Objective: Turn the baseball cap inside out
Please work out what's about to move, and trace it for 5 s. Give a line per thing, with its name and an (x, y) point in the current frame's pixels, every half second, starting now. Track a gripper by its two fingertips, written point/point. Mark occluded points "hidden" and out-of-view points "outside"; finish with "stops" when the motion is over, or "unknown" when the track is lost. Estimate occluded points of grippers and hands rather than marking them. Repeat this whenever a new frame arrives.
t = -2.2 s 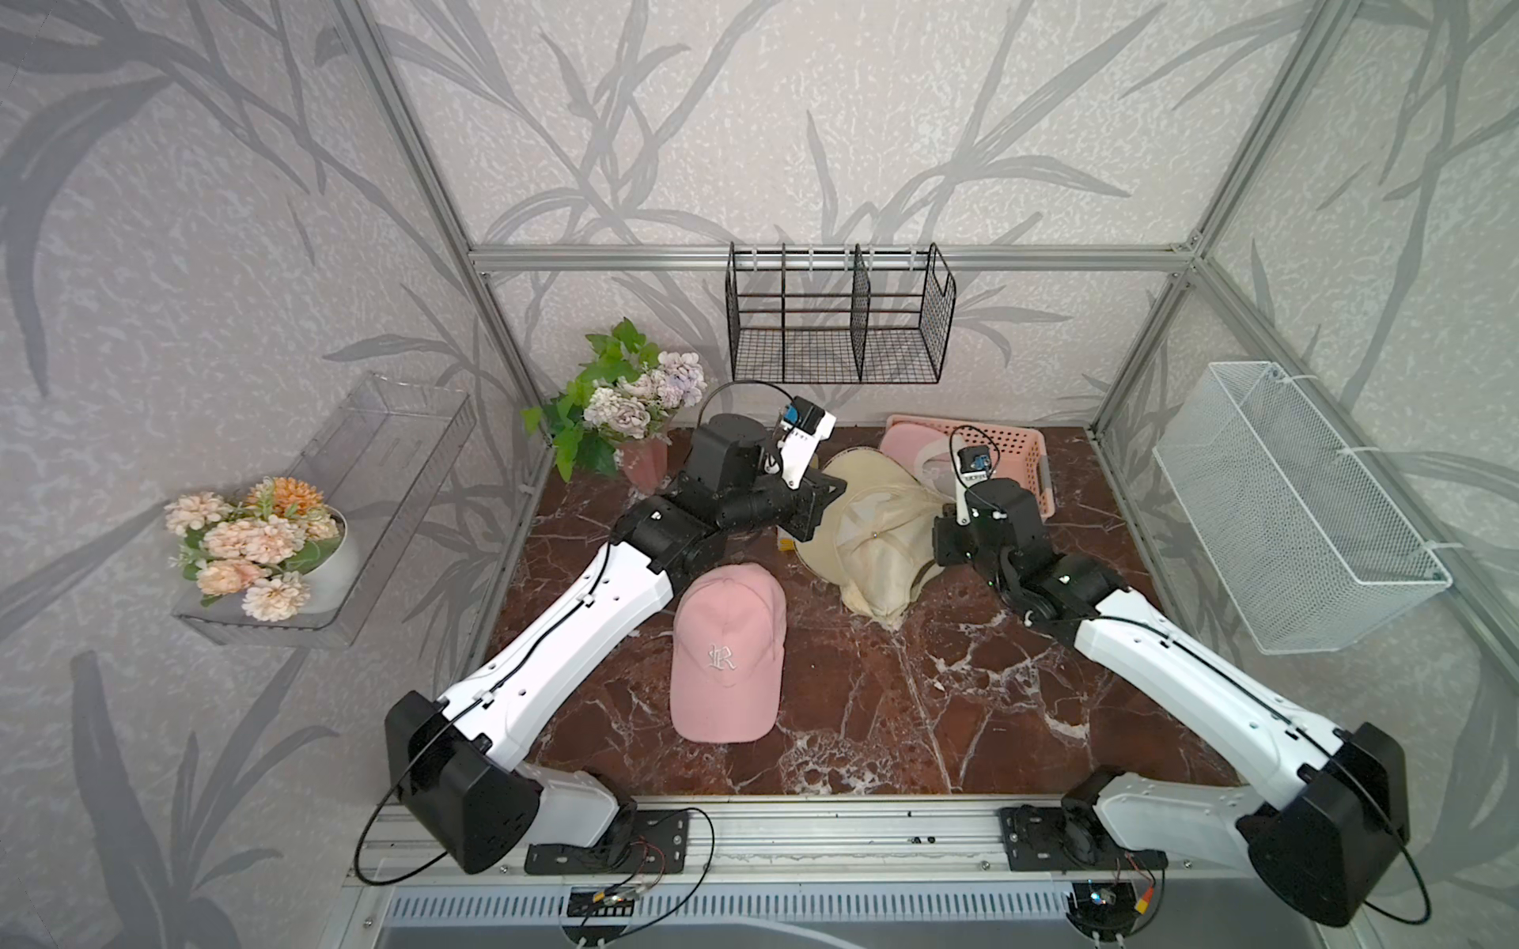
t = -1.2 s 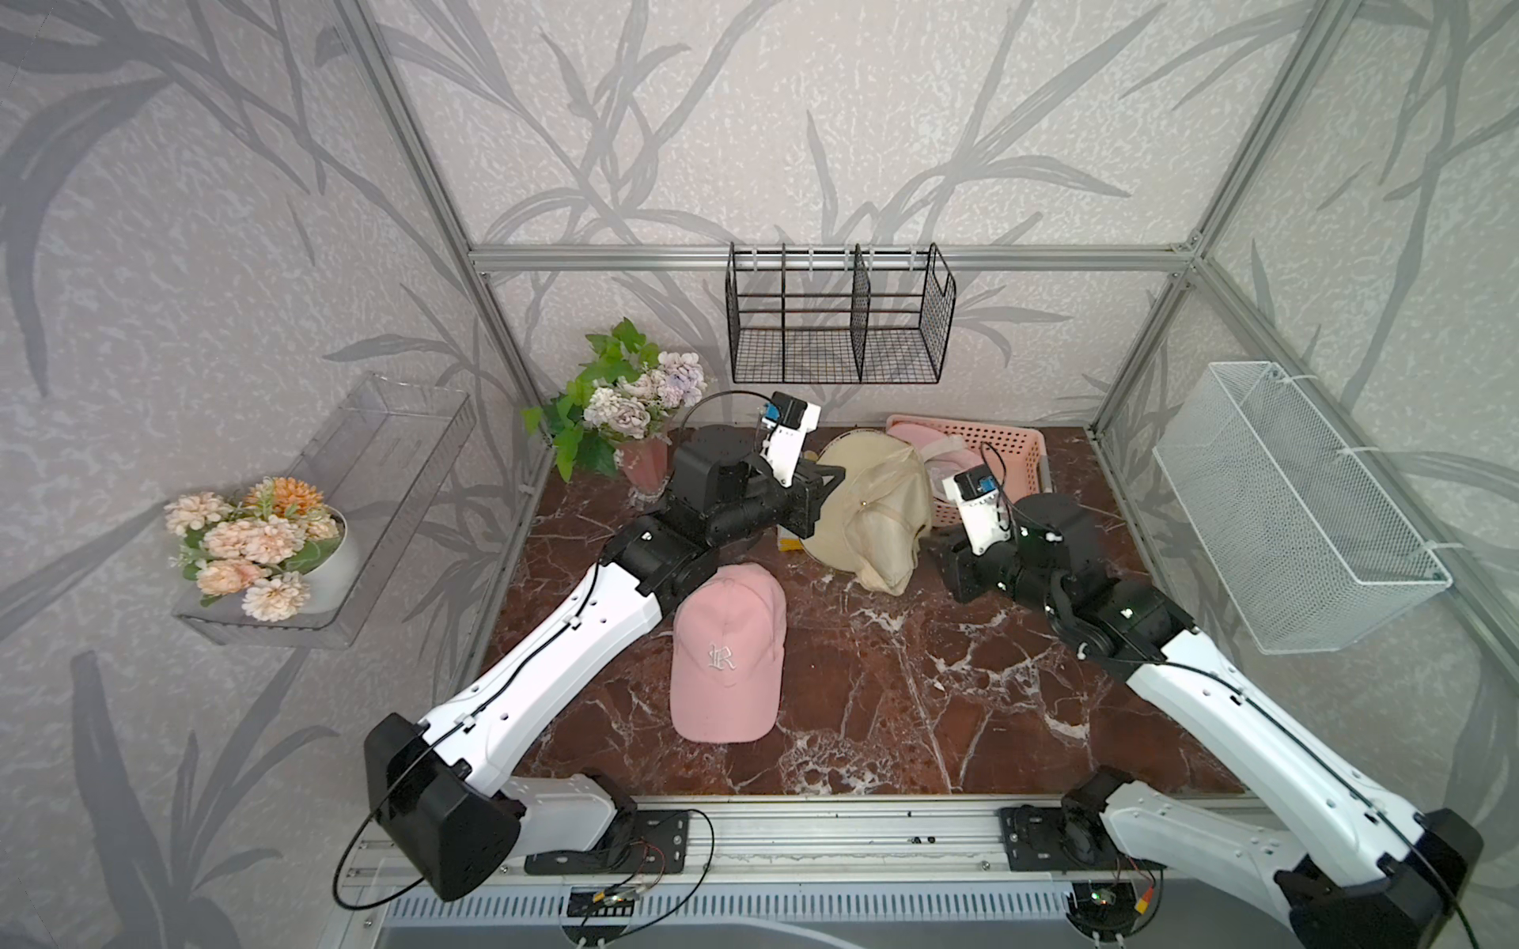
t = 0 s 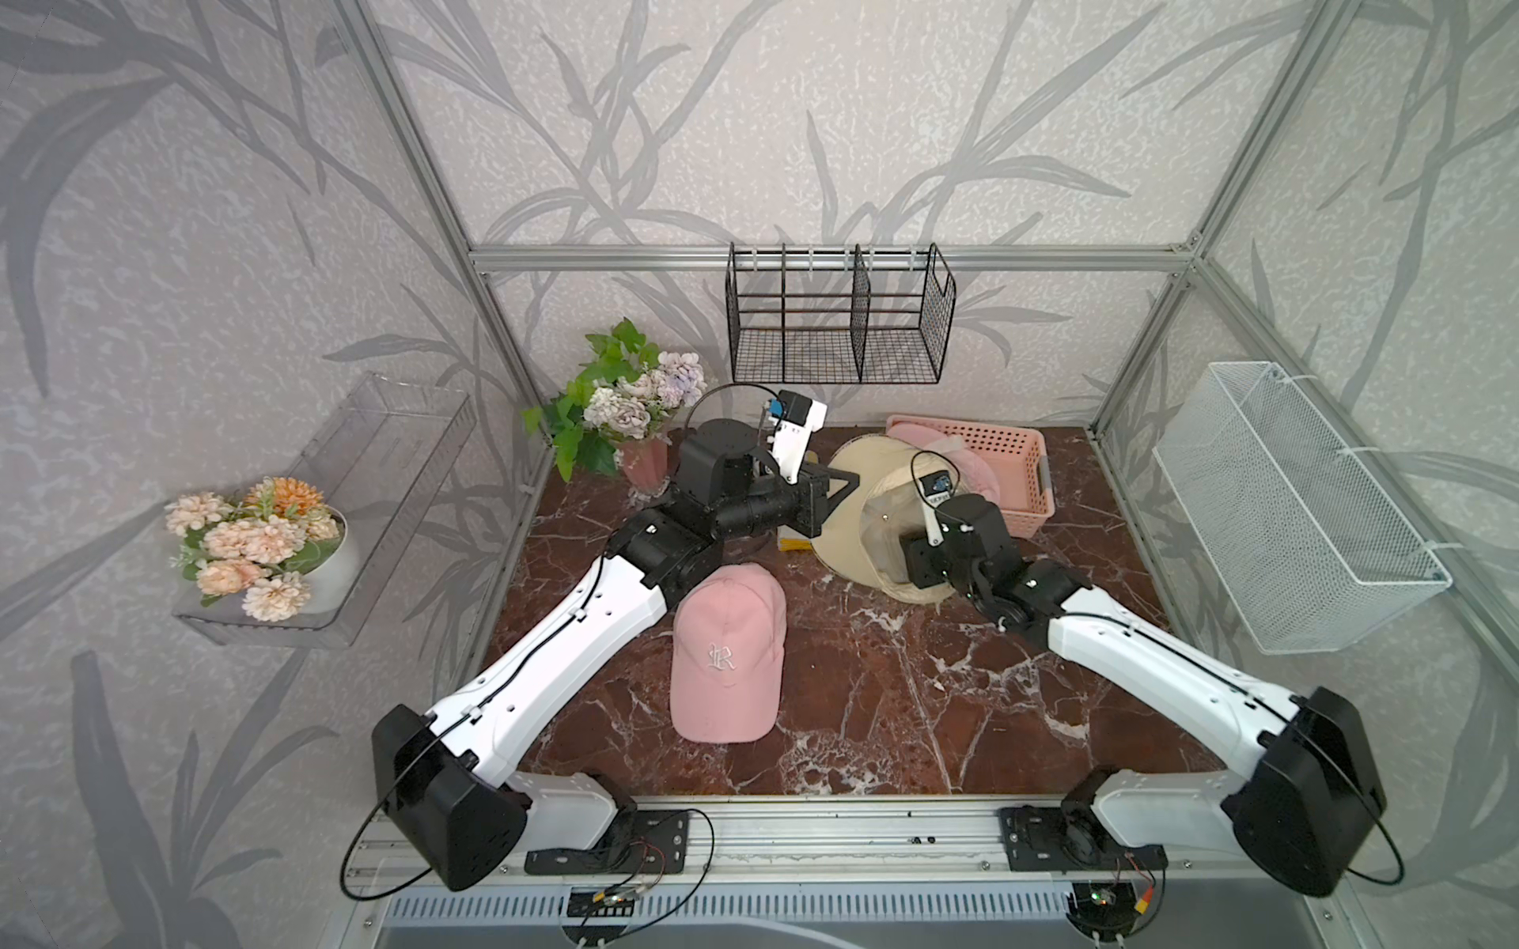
beige baseball cap: (885, 517) (889, 517) (892, 520) (892, 522) (885, 516) (866, 501) (873, 519) (873, 512) (880, 520) (876, 579) (848, 614)
robot's left gripper: (852, 477)/(854, 478) (865, 481)/(866, 481) (866, 476)/(867, 477) (863, 482)/(864, 482) (861, 472)/(863, 473) (851, 470)/(853, 471) (869, 540)/(870, 543) (881, 543)/(882, 546) (893, 556)/(893, 559) (866, 547)/(883, 591) (794, 544)/(838, 592)
robot's right gripper: (900, 536)/(932, 528) (869, 512)/(886, 504) (874, 499)/(888, 495) (921, 523)/(943, 520) (857, 568)/(875, 556) (895, 538)/(922, 530) (955, 512)/(969, 534) (941, 517)/(949, 539) (936, 522)/(939, 529) (913, 544)/(914, 545) (882, 577)/(883, 577)

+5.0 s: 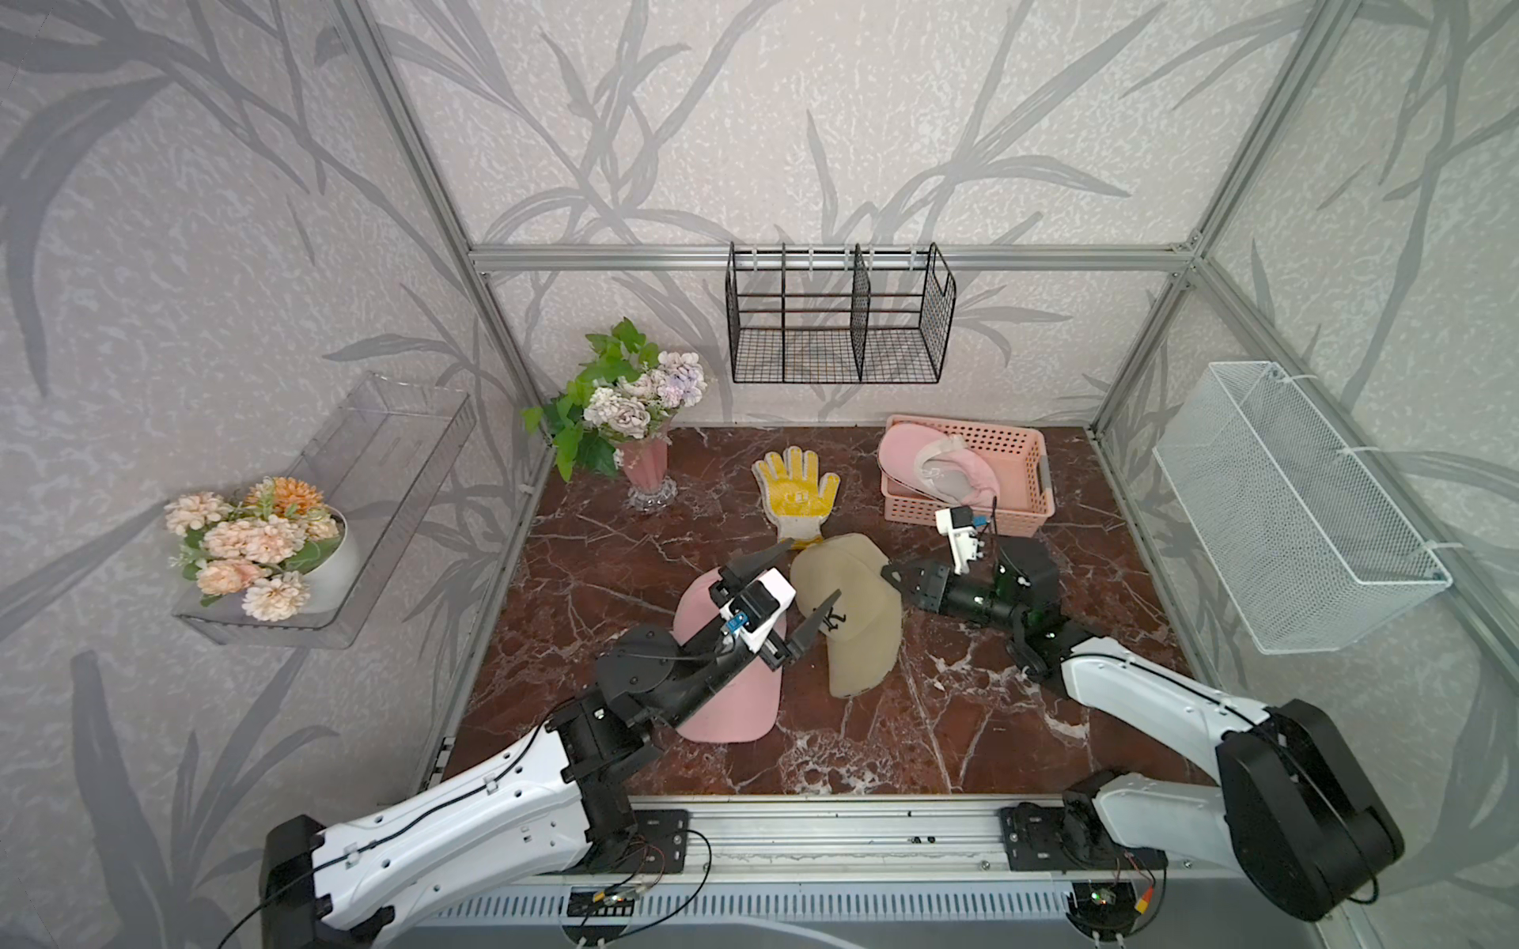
beige baseball cap: (847, 612) (857, 641) (843, 648) (835, 652) stops
robot's left gripper: (795, 544)/(838, 593) (796, 543)/(841, 589) (796, 542)/(842, 586) (775, 534)/(829, 572) (711, 522)/(764, 524) (718, 529)/(767, 530) (719, 530)/(768, 532) (718, 531)/(768, 532) (719, 537)/(768, 538) stops
robot's right gripper: (883, 574)/(883, 574) (900, 610)/(903, 610) (887, 630)/(894, 630) (885, 592)/(914, 588) (914, 496)/(947, 484) (899, 493)/(918, 479) (905, 486)/(909, 483) (898, 482)/(911, 471) (899, 480)/(913, 468) (906, 468)/(908, 466) (950, 419)/(952, 417)

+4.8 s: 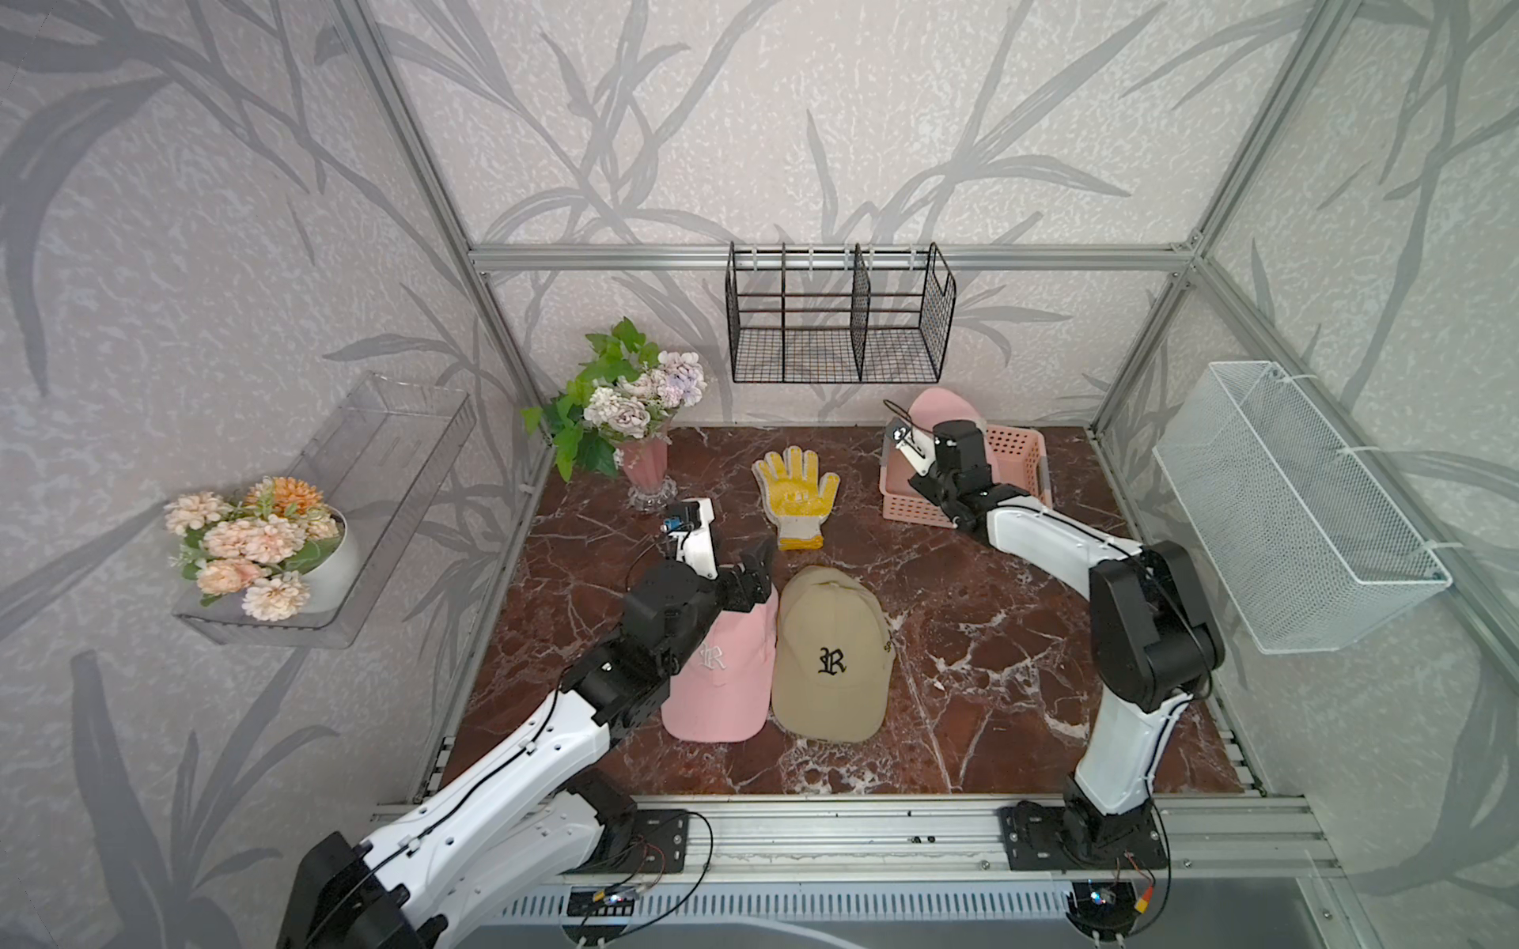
pink baseball cap with white lining: (947, 441) (965, 441) (930, 554) (926, 601) (947, 596) (945, 573) (935, 534) (920, 521) (900, 527) (906, 527) (914, 529)
robot's left gripper: (720, 537)/(769, 539) (762, 494)/(811, 515) (869, 458)/(894, 516) (908, 506)/(907, 560) (906, 547)/(905, 558) (902, 555)/(903, 557) (875, 535)/(877, 537) (868, 542)/(870, 544) (860, 537)/(862, 539) (865, 536)/(868, 537) (873, 541)/(875, 542)
robot's right gripper: (929, 447)/(931, 445) (958, 441)/(960, 439) (936, 519)/(937, 517) (929, 553)/(931, 551) (938, 563)/(939, 561) (946, 538)/(973, 518) (972, 525)/(1008, 518) (972, 530)/(1011, 526) (960, 533)/(998, 523) (923, 547)/(947, 544) (925, 529)/(954, 531)

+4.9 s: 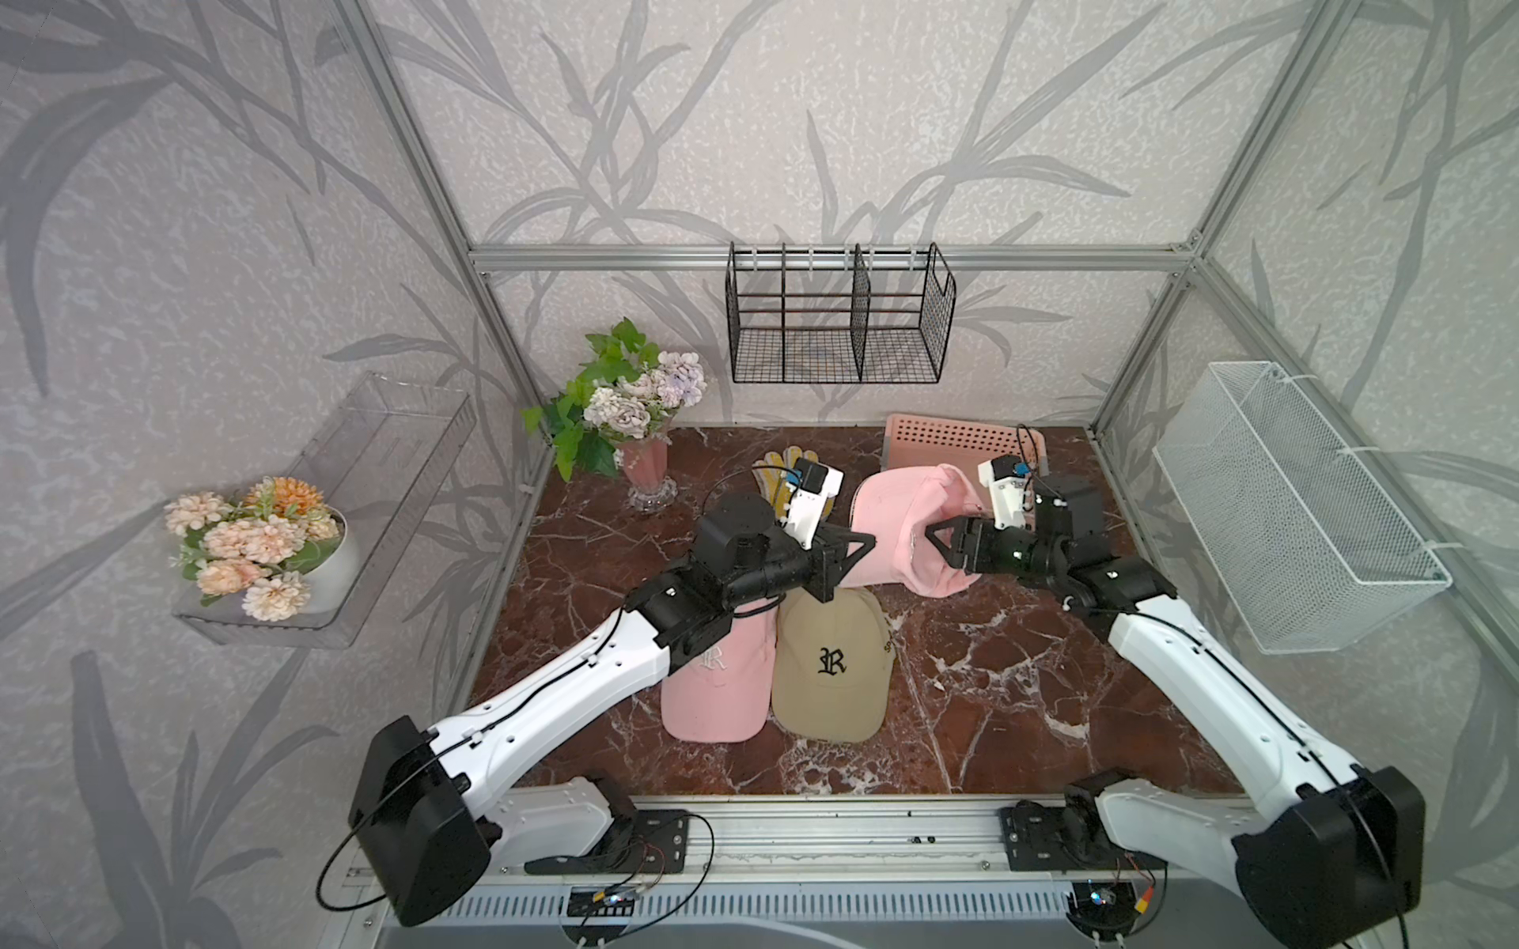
pink baseball cap with white lining: (914, 529) (914, 529) (891, 524) (879, 516) (873, 485) (880, 478) (893, 497) (898, 512) (894, 538) (889, 549) (880, 532)
robot's left gripper: (871, 540)/(873, 542) (875, 541)/(877, 542) (845, 521)/(848, 522) (835, 521)/(838, 521) (828, 488)/(830, 487) (843, 486)/(844, 484) (842, 494)/(864, 464) (798, 451)/(854, 474) (871, 459)/(899, 514) (892, 507)/(893, 510) (863, 496)/(864, 499)
robot's right gripper: (926, 530)/(954, 531) (922, 535)/(938, 537) (918, 544)/(919, 544) (956, 530)/(960, 530) (899, 573)/(928, 542) (870, 542)/(908, 510) (896, 514)/(898, 512) (944, 504)/(947, 503) (932, 526)/(934, 524) (933, 536)/(935, 535) (917, 552)/(926, 540)

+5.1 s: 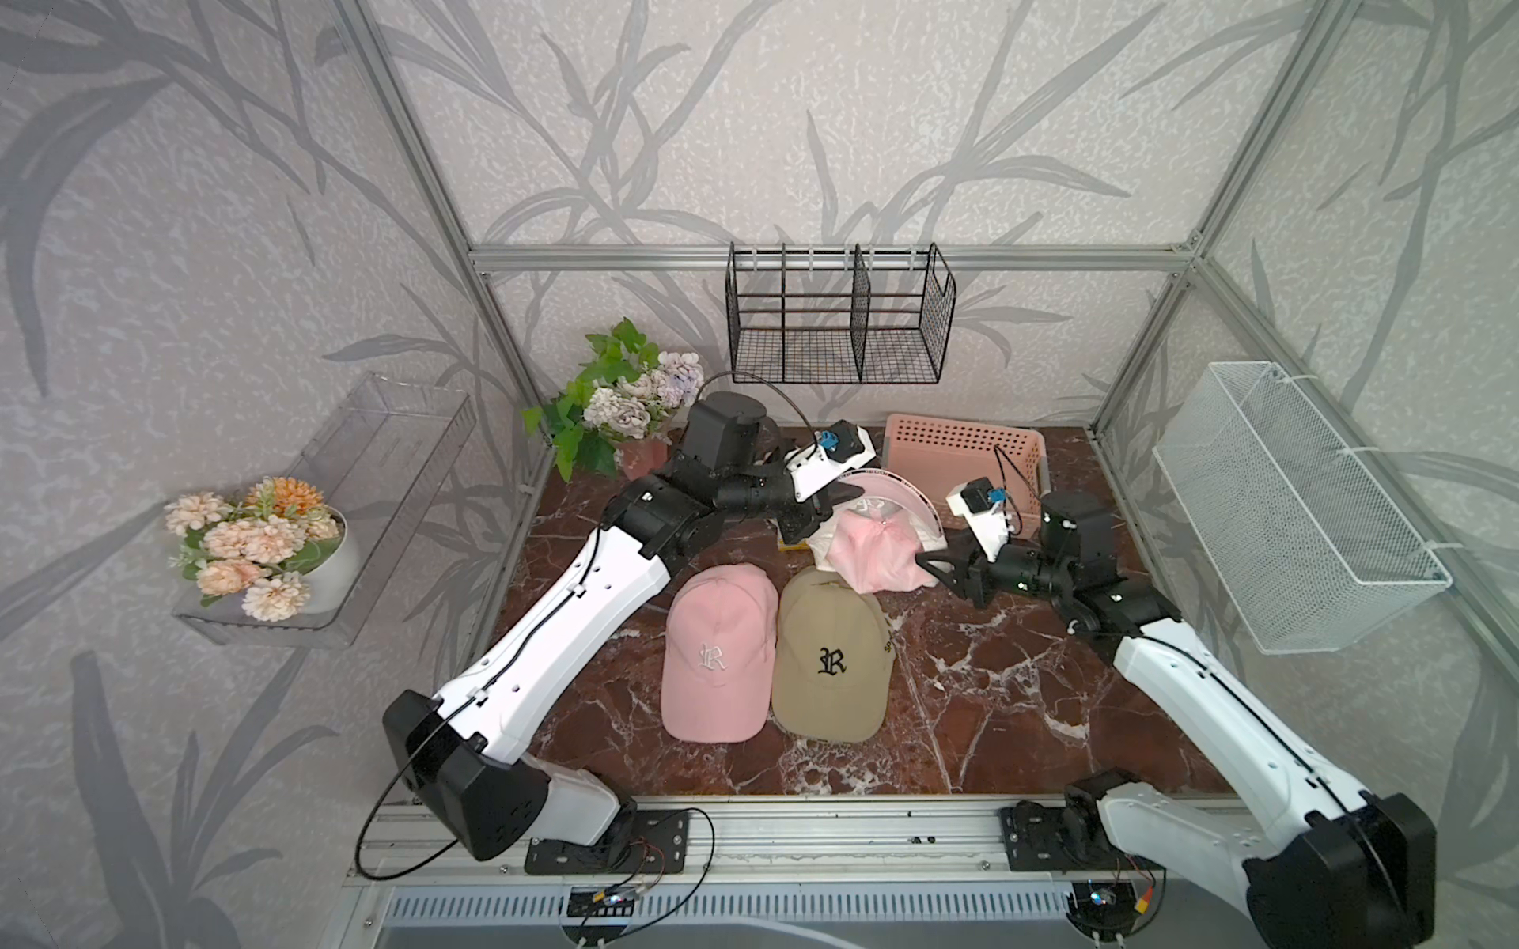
pink baseball cap with white lining: (878, 529) (882, 523) (885, 521) (882, 520) (883, 510) (883, 502) (882, 482) (887, 460) stops
robot's left gripper: (860, 488)/(861, 491) (856, 478)/(857, 481) (858, 481)/(860, 484) (859, 487)/(861, 489) (849, 470)/(851, 472) (831, 457)/(833, 458) (831, 452)/(834, 454) (827, 435)/(829, 435) (827, 440)/(829, 438) stops
robot's right gripper: (915, 559)/(924, 547) (908, 569)/(910, 565) (946, 515)/(947, 515) (950, 508)/(959, 509) (949, 511)/(958, 513) (936, 522)/(938, 523) (932, 525)/(949, 528) (939, 522)/(971, 509) (890, 547)/(914, 522) (890, 543)/(912, 519) (886, 532)/(890, 528)

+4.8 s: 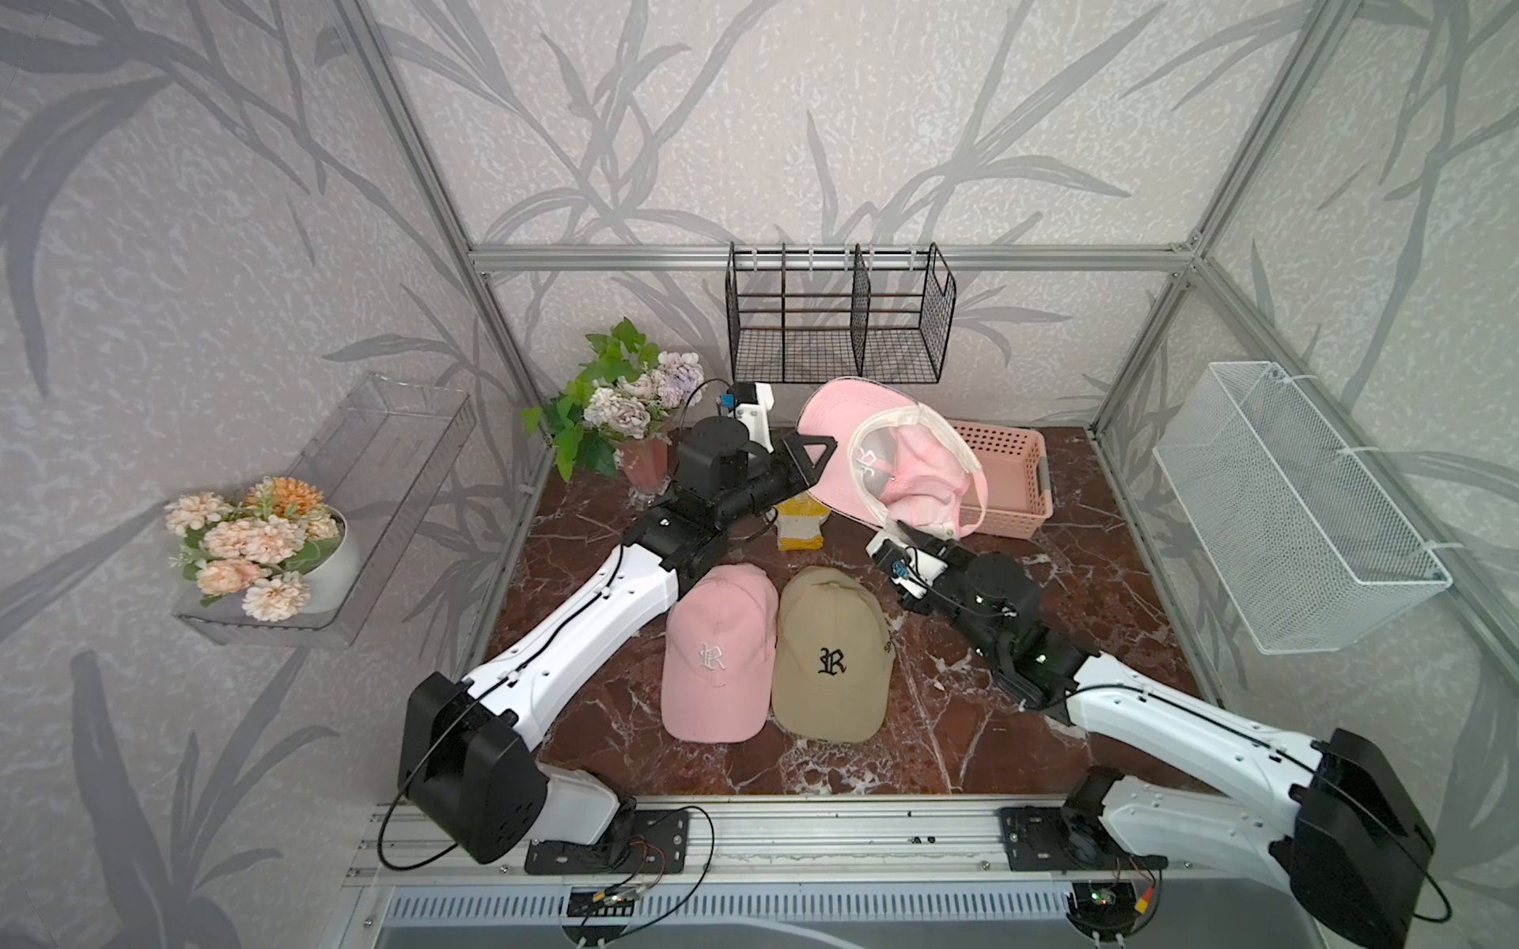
pink baseball cap with white lining: (892, 460) (903, 460) (897, 469) (886, 472) (892, 479) (911, 486) (904, 486) (902, 487) (907, 486) (907, 477) (907, 472)
robot's left gripper: (831, 444)/(833, 444) (850, 422)/(852, 422) (854, 434)/(856, 436) (846, 426)/(848, 427) (856, 433)/(858, 434) (877, 450)/(879, 450) (868, 444)/(870, 445) (870, 451)/(873, 452) (873, 447)/(875, 447) (867, 440)/(869, 440) (855, 442)/(857, 442)
robot's right gripper: (883, 543)/(900, 524) (886, 531)/(886, 530) (865, 582)/(871, 567) (877, 590)/(891, 568) (895, 519)/(910, 508) (889, 479)/(892, 478) (889, 484)/(892, 482) (890, 478)/(892, 476) (884, 461)/(886, 461) (926, 450)/(927, 450) (946, 494)/(954, 493)

